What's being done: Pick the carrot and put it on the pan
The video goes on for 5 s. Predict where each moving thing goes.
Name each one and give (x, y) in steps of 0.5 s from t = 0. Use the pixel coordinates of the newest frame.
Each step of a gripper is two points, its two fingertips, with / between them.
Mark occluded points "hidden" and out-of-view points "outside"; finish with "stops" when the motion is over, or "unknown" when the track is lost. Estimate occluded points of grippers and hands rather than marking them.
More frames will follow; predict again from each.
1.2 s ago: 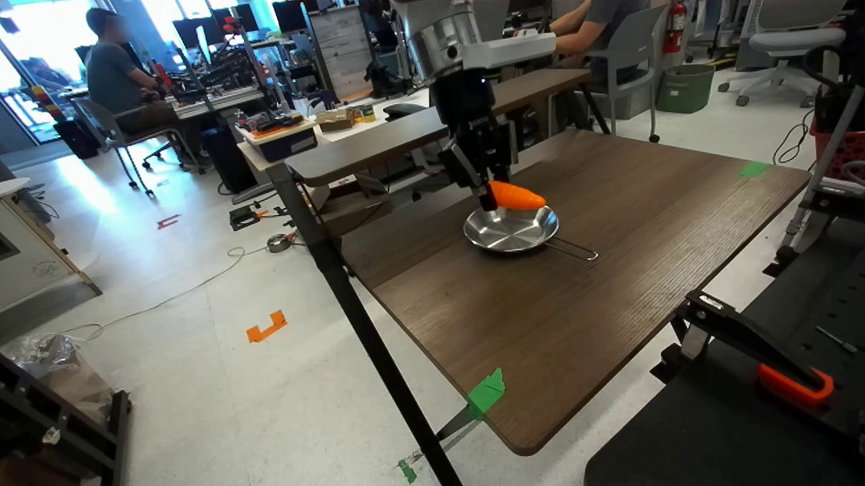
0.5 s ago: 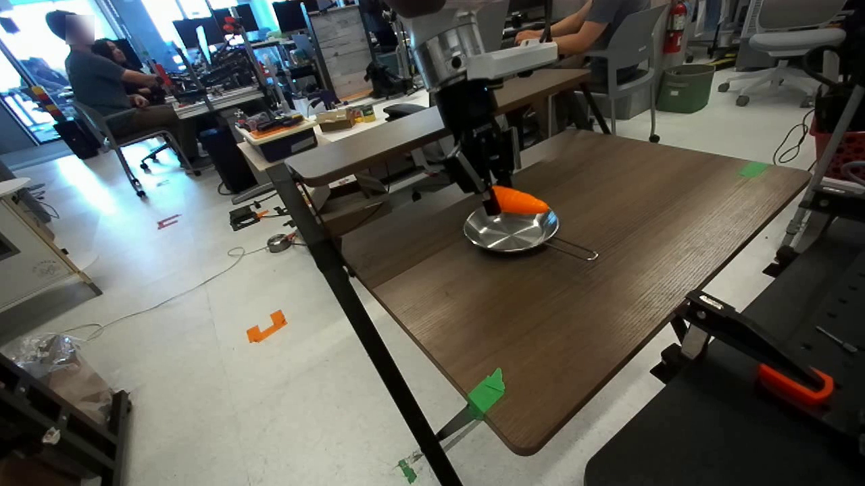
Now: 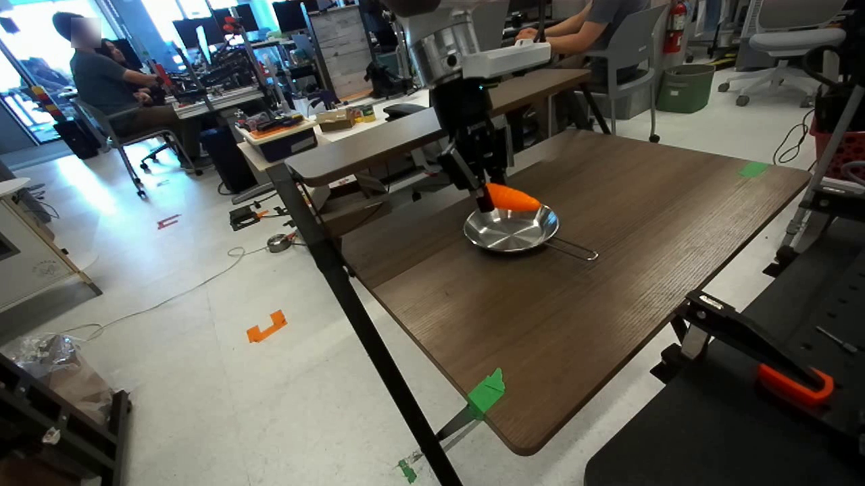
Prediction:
orange toy carrot: (511, 198) (509, 213) (507, 227) stops
gripper: (502, 202)/(489, 212) (508, 191)/(480, 210) (503, 181)/(471, 202) (489, 168)/(456, 189) (488, 165)/(455, 186) (492, 160)/(458, 182) (499, 158)/(466, 181) stops

